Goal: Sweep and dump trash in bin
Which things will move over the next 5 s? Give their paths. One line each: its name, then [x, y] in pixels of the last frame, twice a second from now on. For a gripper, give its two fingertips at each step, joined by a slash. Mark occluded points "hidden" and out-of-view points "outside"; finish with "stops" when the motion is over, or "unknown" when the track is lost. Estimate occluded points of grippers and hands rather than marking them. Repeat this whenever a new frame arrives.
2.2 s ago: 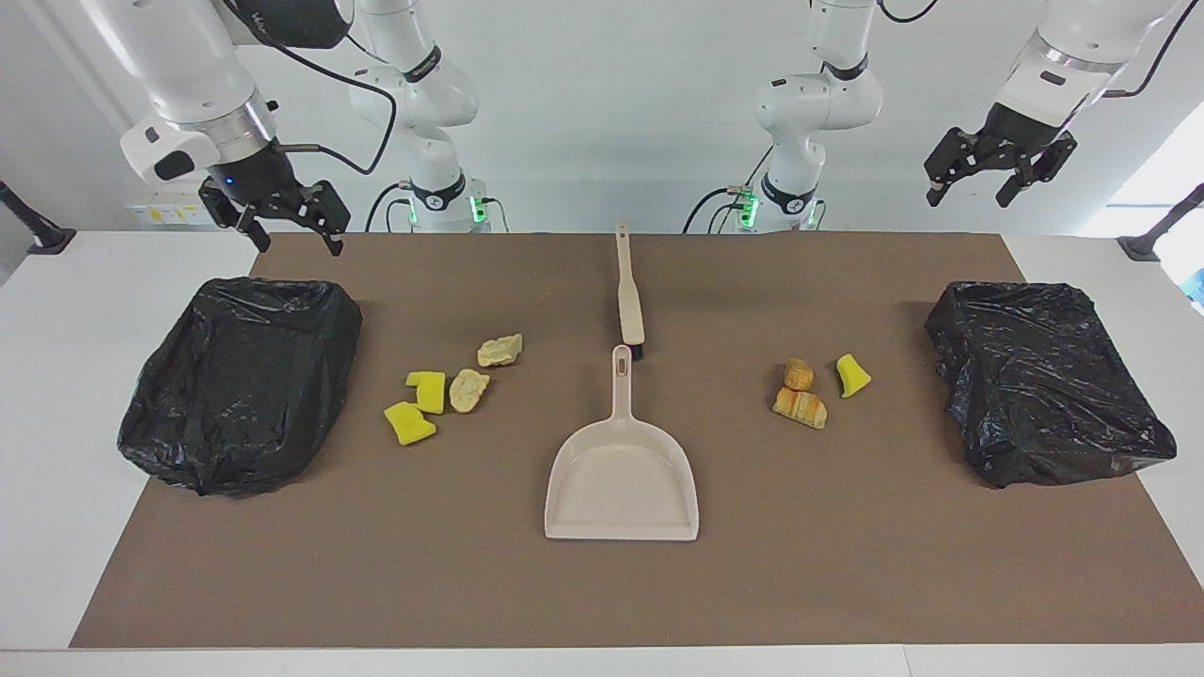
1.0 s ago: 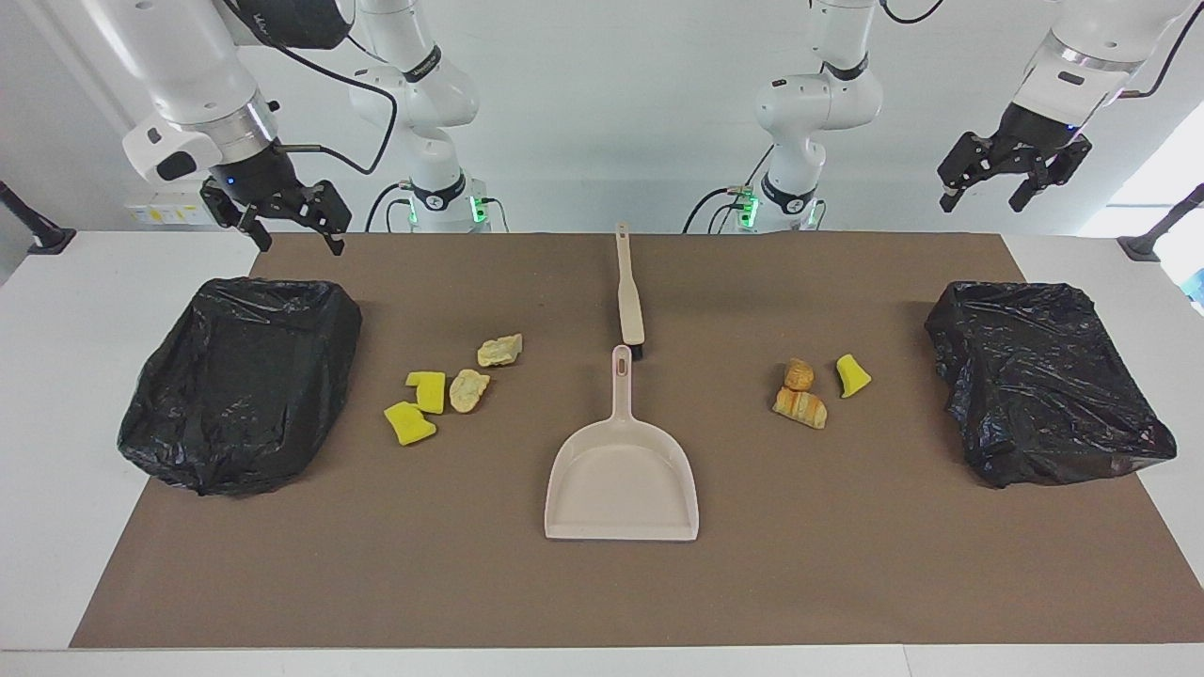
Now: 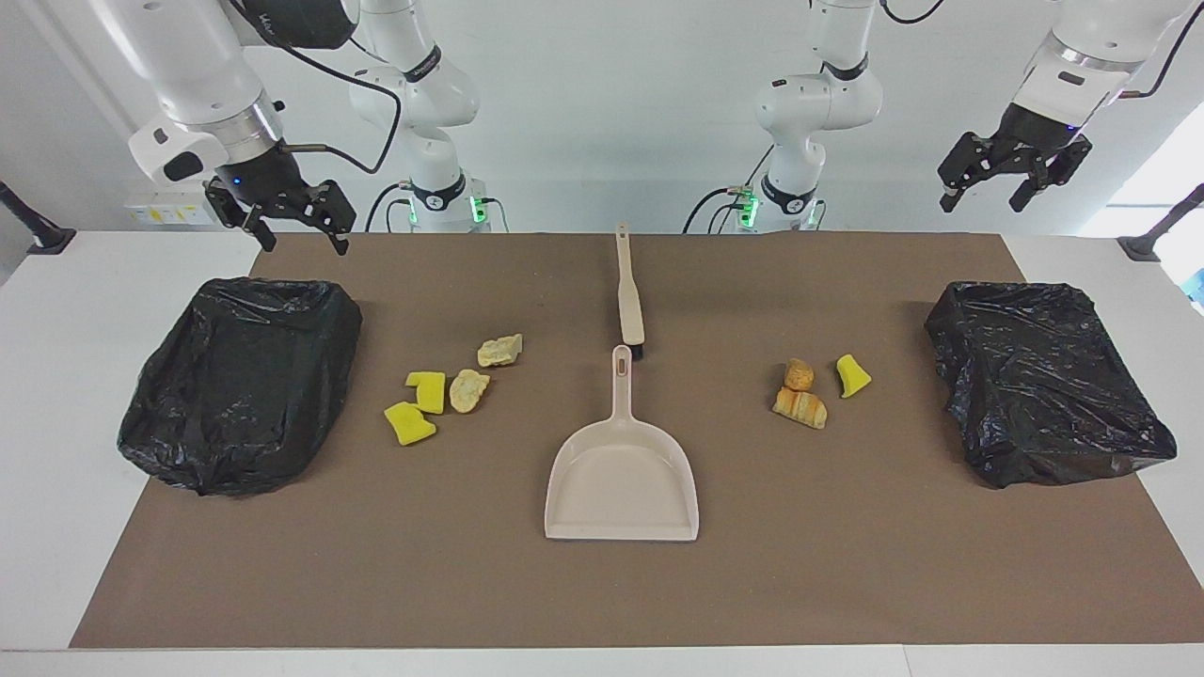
robot's left gripper: [951, 206]/[1016, 205] [951, 206]/[1016, 205] [942, 205]/[1008, 204] [899, 202]/[965, 205] [753, 222]/[811, 224] [653, 236]/[703, 237] [605, 267]/[650, 268] [607, 264]/[644, 265] [613, 266]/[638, 266] [624, 263]/[636, 263] [648, 253]/[660, 253]
robot's right gripper: [274, 246]/[341, 250] [281, 246]/[348, 249] [286, 246]/[353, 248] [325, 272]/[391, 272] [386, 328]/[449, 330] [468, 384]/[526, 386] [539, 389]/[596, 391] [573, 390]/[629, 391] [583, 385]/[635, 385] [596, 383]/[636, 382] [606, 383]/[624, 383]

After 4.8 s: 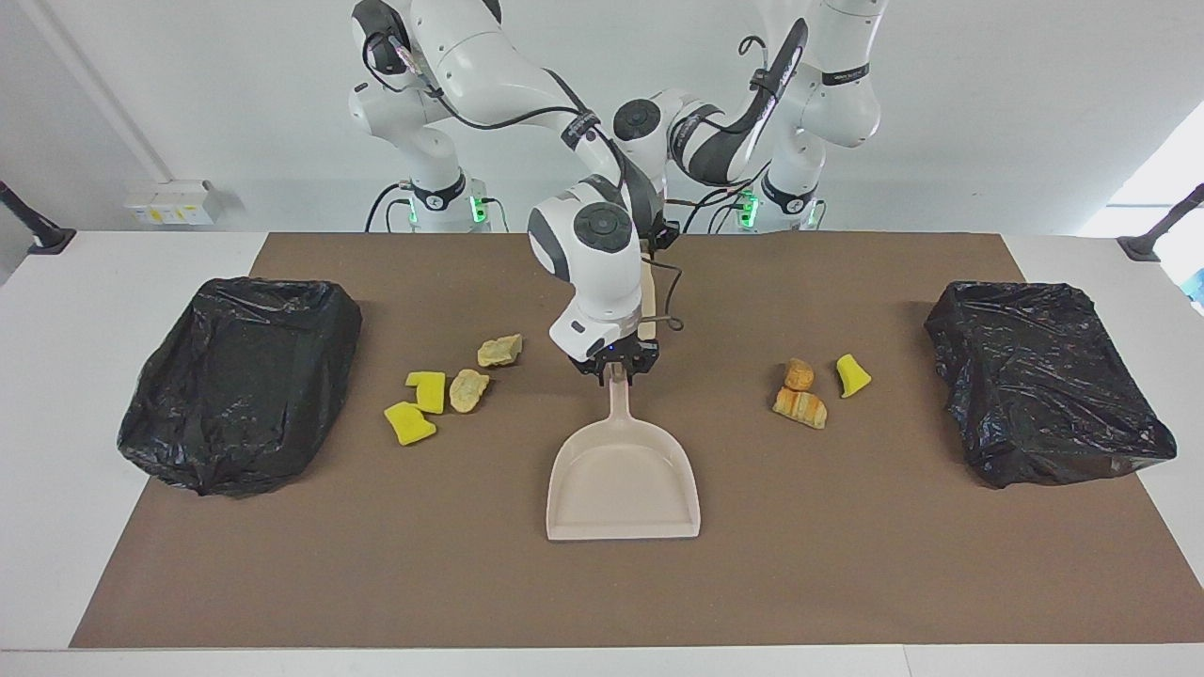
beige dustpan: [623, 470] [636, 465] [618, 438] [605, 395] [603, 373] [605, 370] stops
beige hand brush: [643, 299] [661, 286] [713, 271] [801, 291] [876, 345] [885, 368] [854, 365] [783, 363] [708, 352] [668, 339] [699, 323]
brown bread roll: [798, 374] [798, 374] [798, 374] [798, 374] [798, 374] [798, 374] [798, 374] [732, 372] [664, 353] [625, 345] [611, 349]
striped pastry: [800, 406] [800, 406] [800, 406] [800, 406] [800, 406] [800, 406] [800, 406] [758, 408] [689, 394] [636, 385] [620, 388]
yellow sponge piece: [852, 374] [852, 374] [852, 374] [852, 374] [852, 374] [848, 372] [836, 365] [760, 367] [687, 351] [649, 347] [641, 349]
robot's left gripper: [635, 259]/[647, 259] [662, 242]/[674, 243] [712, 217]/[725, 218] [791, 229]/[805, 230] [863, 299]/[877, 299] [865, 325]/[878, 324] [830, 322]/[842, 321] [760, 324]/[773, 322] [690, 310]/[703, 310] [650, 292]/[662, 293] [679, 277]/[692, 277]
robot's right gripper: [603, 383]/[629, 383] [598, 381]/[615, 376] [540, 365]/[556, 356] [517, 356]/[526, 341] [511, 348]/[516, 332] [520, 356]/[523, 341] [527, 358]/[530, 344] stops

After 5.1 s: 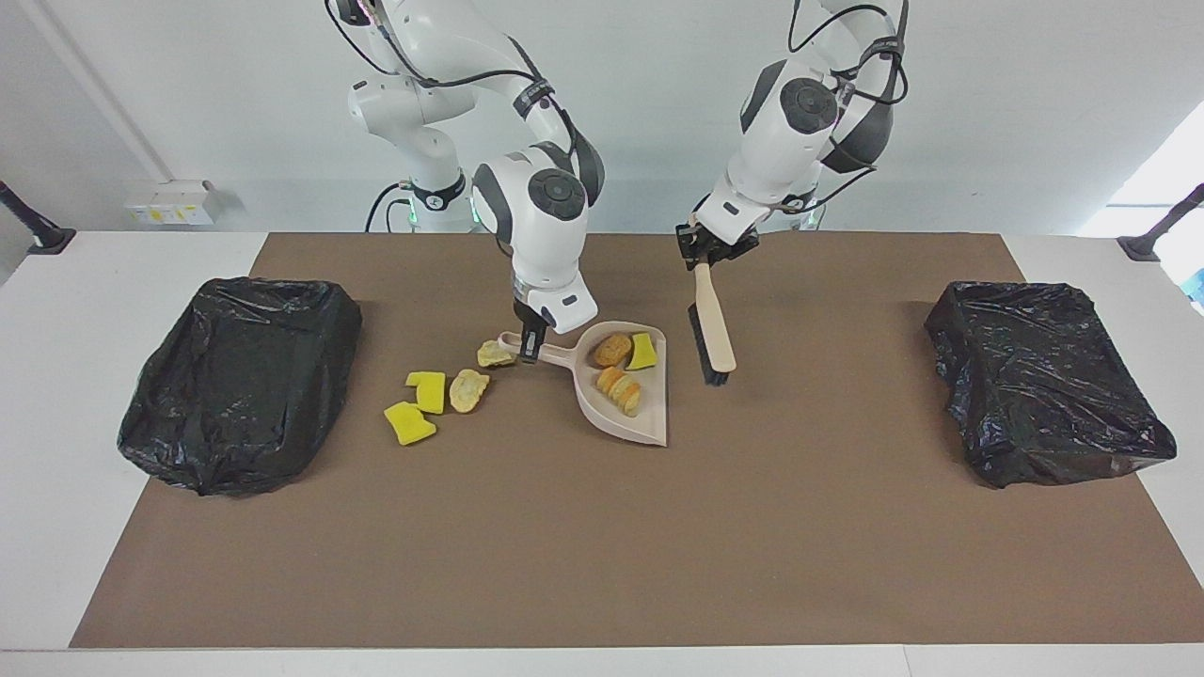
beige dustpan: [611, 376] [563, 361] [490, 328] [374, 316] [265, 321] [201, 325] [175, 325] [164, 319] [217, 344] [295, 375] [382, 406]
beige hand brush: [709, 320] [717, 299] [652, 303] [630, 307] stops
brown bread roll: [609, 350] [561, 333] [485, 301] [377, 288] [278, 290] [240, 301] [275, 312] [290, 309] hidden hidden [290, 310]
striped pastry: [619, 389] [572, 374] [501, 341] [390, 329] [279, 333] [228, 344] [256, 371] [275, 382] hidden hidden [275, 382]
yellow sponge piece: [641, 350] [595, 333] [522, 300] [413, 289] [314, 298] [270, 323] [289, 353] [297, 354] hidden hidden [297, 354]
robot's left gripper: [693, 266]/[706, 266] [697, 250]/[710, 249] [636, 262]/[648, 262] [614, 269]/[626, 269] [608, 272]/[630, 271] [615, 285]/[660, 281] [684, 319]/[732, 312] [774, 317]/[824, 314] [851, 308]/[902, 307] [911, 258]/[967, 260] [939, 222]/[1001, 223]
robot's right gripper: [528, 362]/[531, 347] [469, 353]/[473, 337] [386, 330]/[388, 313] [267, 314]/[272, 296] [133, 298]/[144, 281] [63, 275]/[76, 258] [59, 264]/[75, 248] [16, 232]/[36, 218] [108, 268]/[129, 256] [231, 282]/[253, 274] [373, 301]/[394, 299]

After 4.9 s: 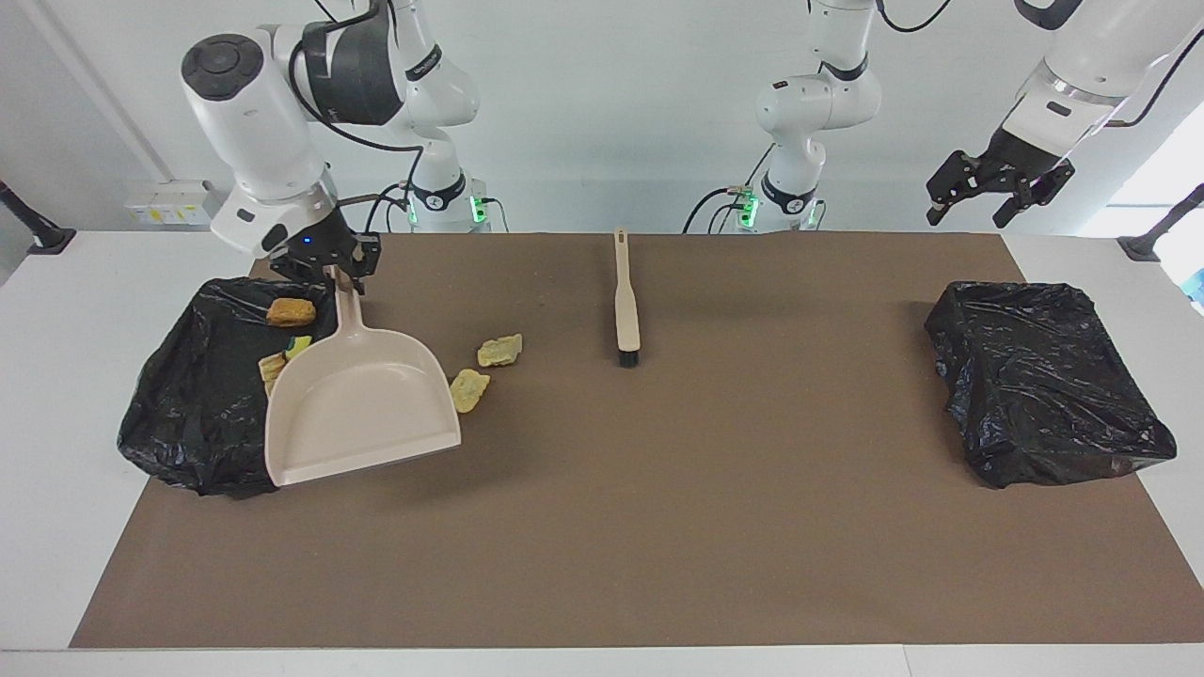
beige dustpan: [357, 397] [470, 438] [582, 470] [625, 491] stops
beige hand brush: [626, 307] [626, 307] [626, 307] hidden hidden [626, 307] [626, 307] [626, 307] [623, 306] [606, 302] [575, 301]
robot's left gripper: [936, 220]/[998, 221] [940, 227]/[1002, 227] [941, 225]/[1003, 223] [937, 220]/[998, 217] [940, 214]/[1001, 210] [938, 210]/[999, 207] [950, 203]/[1012, 200] [957, 205]/[1020, 202] [951, 202]/[1013, 198] [949, 200]/[1011, 197] [945, 193]/[1007, 190]
robot's right gripper: [340, 295]/[361, 291] [477, 339]/[497, 339] [579, 371]/[597, 371] [624, 401]/[643, 401] [612, 383]/[667, 383] [610, 316]/[663, 315] [602, 284]/[650, 285] [601, 262]/[643, 266] [603, 264]/[637, 268] [615, 267]/[627, 268] [577, 247]/[591, 249]

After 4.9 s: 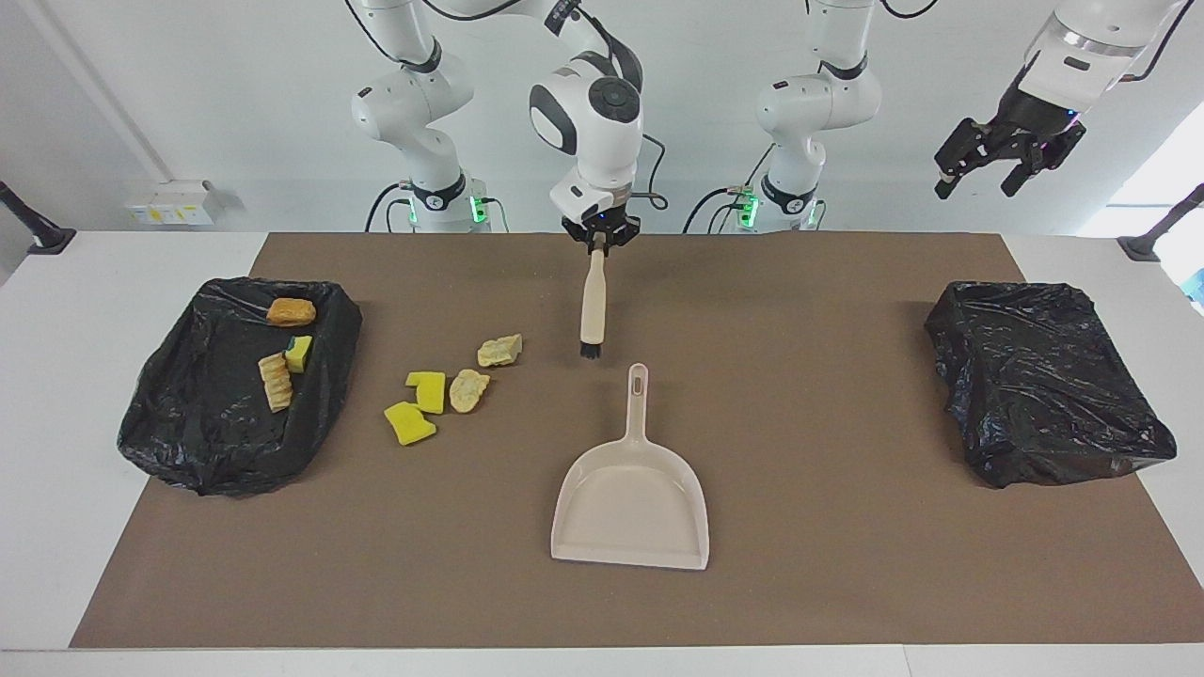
beige hand brush: [593, 299] [509, 309] [433, 324] [384, 347] [359, 365] [379, 381] [385, 382] [401, 381] [420, 379] [440, 377] [455, 372]
yellow sponge piece: [427, 389] [427, 389] [427, 389] [427, 389] [427, 389] [427, 389] [427, 389] [438, 389] [455, 388] [473, 385] [489, 380]
yellow sponge piece: [408, 421] [408, 421] [408, 421] [408, 421] [408, 421] [408, 425] [412, 425] [427, 424] [447, 422] [466, 420] [481, 415]
pale bread chunk: [468, 389] [468, 389] [468, 389] [468, 389] [468, 389] [468, 389] [468, 389] [473, 388] [486, 385] [500, 382] [513, 375]
robot's left gripper: [946, 193]/[1007, 190] [945, 193]/[1007, 190] [943, 193]/[1005, 190] [943, 193]/[1005, 190] [942, 193]/[1004, 190] [942, 193]/[1004, 190] [941, 192]/[1003, 189] [939, 191]/[1002, 188] [940, 190]/[1002, 188] [937, 190]/[999, 188] [826, 271]/[891, 274]
robot's right gripper: [592, 252]/[605, 253] [522, 247]/[537, 248] [417, 268]/[432, 268] [347, 299]/[363, 297] [348, 315]/[363, 313] [371, 331]/[385, 330] [376, 331]/[390, 330] [383, 331]/[397, 329] [402, 330]/[416, 329] [426, 327]/[439, 324] [447, 323]/[461, 320]

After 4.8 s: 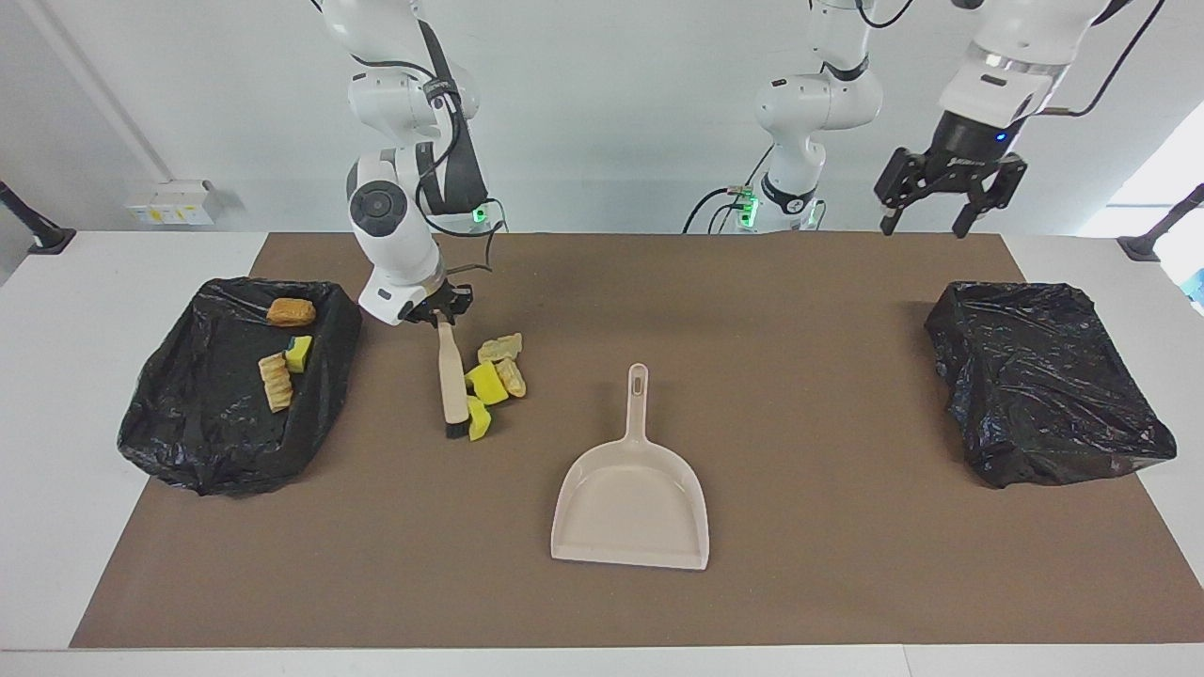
beige dustpan: [632, 495] [632, 495] [632, 495] [632, 495] [632, 495] [632, 497] [662, 484] [716, 426] [731, 373] [681, 367] [665, 364]
beige hand brush: [451, 374] [461, 367] [428, 368] [419, 371] [420, 372] [426, 371] [443, 367] [461, 361] [461, 349] [450, 350] [470, 347]
yellow sponge piece: [478, 418] [485, 412] [464, 417] [459, 418] [451, 421] [451, 422] [463, 418] [480, 414] [486, 410] [473, 412] [491, 409]
robot's left gripper: [895, 228]/[962, 229] [749, 325]/[811, 332] [641, 380]/[697, 389] [626, 395]/[680, 404] [616, 403]/[669, 413] [626, 407]/[655, 412] [665, 404]/[683, 410] [782, 338]/[799, 349] [809, 322]/[818, 337] [751, 324]/[758, 338] [735, 324]/[742, 338]
robot's right gripper: [437, 325]/[450, 322] [447, 316]/[461, 313] [422, 316]/[436, 314] [416, 318]/[430, 316] [415, 320]/[429, 319] [420, 320]/[434, 319] [441, 316]/[454, 315] [460, 309]/[474, 309] [460, 296]/[474, 296] [451, 300]/[464, 300] [461, 303]/[474, 303]

